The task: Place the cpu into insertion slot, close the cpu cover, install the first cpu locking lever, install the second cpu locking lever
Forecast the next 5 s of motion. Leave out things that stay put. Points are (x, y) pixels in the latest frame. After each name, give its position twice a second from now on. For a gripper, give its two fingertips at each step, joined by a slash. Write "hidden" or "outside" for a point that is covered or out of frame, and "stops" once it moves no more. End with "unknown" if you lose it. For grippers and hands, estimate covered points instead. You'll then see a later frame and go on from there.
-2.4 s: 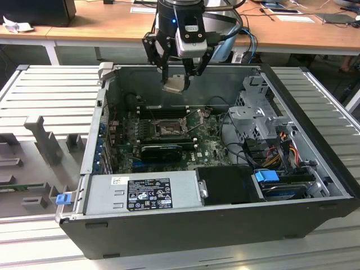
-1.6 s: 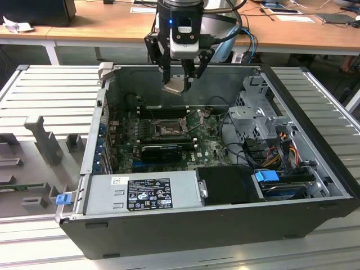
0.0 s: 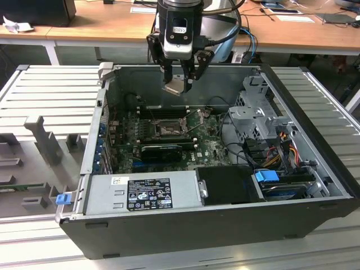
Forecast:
gripper: (186, 91)/(170, 84) (186, 92)/(170, 84) (186, 92)/(171, 84) (186, 93)/(172, 84) (186, 93)/(173, 84) (186, 94)/(175, 84) (185, 95)/(175, 84) (185, 96)/(176, 85) (185, 96)/(177, 85) (184, 98)/(177, 87) (184, 99)/(178, 88)

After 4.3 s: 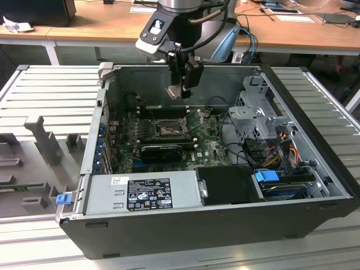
silver square CPU chip: (178, 91) (178, 92) (178, 93) (178, 93) (178, 94) (178, 97) (178, 100) (178, 103) (177, 107) (177, 109) (176, 112)
gripper: (185, 98)/(177, 87) (184, 99)/(177, 87) (184, 100)/(178, 88) (183, 100)/(179, 89) (182, 102)/(180, 90) (182, 104)/(180, 92) (182, 107)/(179, 96) (181, 111)/(179, 99) (181, 114)/(179, 102) (181, 117)/(178, 105) (180, 120)/(178, 108)

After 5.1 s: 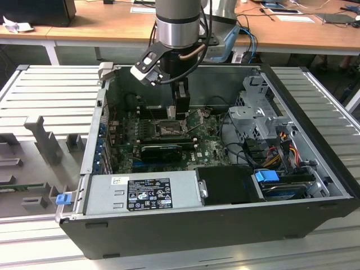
silver square CPU chip: (176, 113) (175, 114) (175, 116) (174, 118) (173, 120) (173, 121) (173, 121) (172, 122) (171, 123) stops
gripper: (180, 120)/(178, 108) (179, 122)/(177, 110) (178, 125)/(176, 113) (177, 126)/(175, 114) (177, 126)/(175, 115) (176, 129)/(174, 117) (175, 128)/(174, 117) (175, 129)/(174, 118) (173, 131)/(171, 119) stops

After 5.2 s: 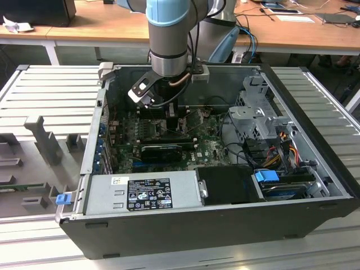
gripper: (171, 133)/(170, 122) (171, 134)/(170, 123) (171, 135)/(170, 124) (171, 135)/(170, 124) (171, 135)/(170, 123) (171, 135)/(170, 122) (171, 132)/(170, 119) (171, 130)/(170, 120) (171, 126)/(171, 123) (171, 123)/(171, 123) (171, 122)/(171, 122)

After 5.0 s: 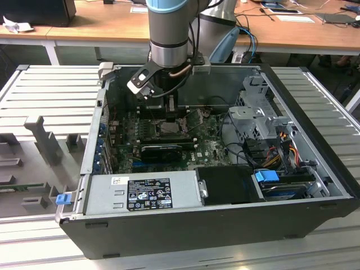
gripper: (171, 122)/(171, 122) (173, 121)/(173, 121) (175, 122)/(175, 122) (175, 120)/(175, 119) (177, 119)/(177, 119) (179, 117)/(179, 117) (180, 116)/(180, 115) (181, 115)/(181, 115) (183, 114)/(182, 114) (189, 114)/(189, 114) (193, 114)/(193, 114)

